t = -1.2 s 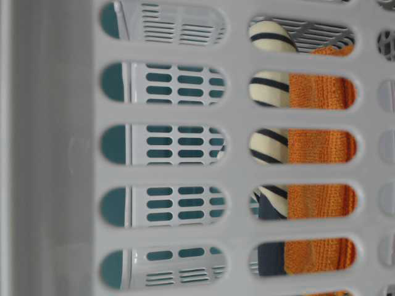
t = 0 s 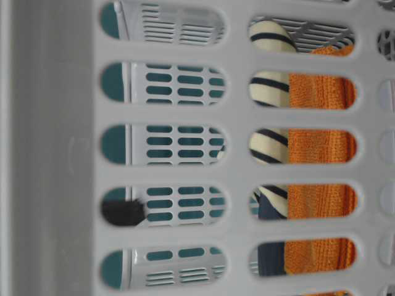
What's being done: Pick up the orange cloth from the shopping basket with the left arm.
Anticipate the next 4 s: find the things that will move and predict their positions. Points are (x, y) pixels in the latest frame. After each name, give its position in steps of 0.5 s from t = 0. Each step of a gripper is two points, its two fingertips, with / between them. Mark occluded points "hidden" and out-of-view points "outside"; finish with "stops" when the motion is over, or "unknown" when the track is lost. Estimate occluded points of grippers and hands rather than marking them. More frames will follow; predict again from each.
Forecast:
orange knitted cloth: (327, 171) (327, 171) (328, 171) (330, 168) (319, 169) (125, 168) hidden hidden hidden
robot gripper: (146, 213)/(139, 200) (224, 180)/(211, 164) (288, 179)/(299, 159) (339, 177)/(351, 159) (328, 172)/(330, 161) (125, 164)/(127, 155) outside outside outside

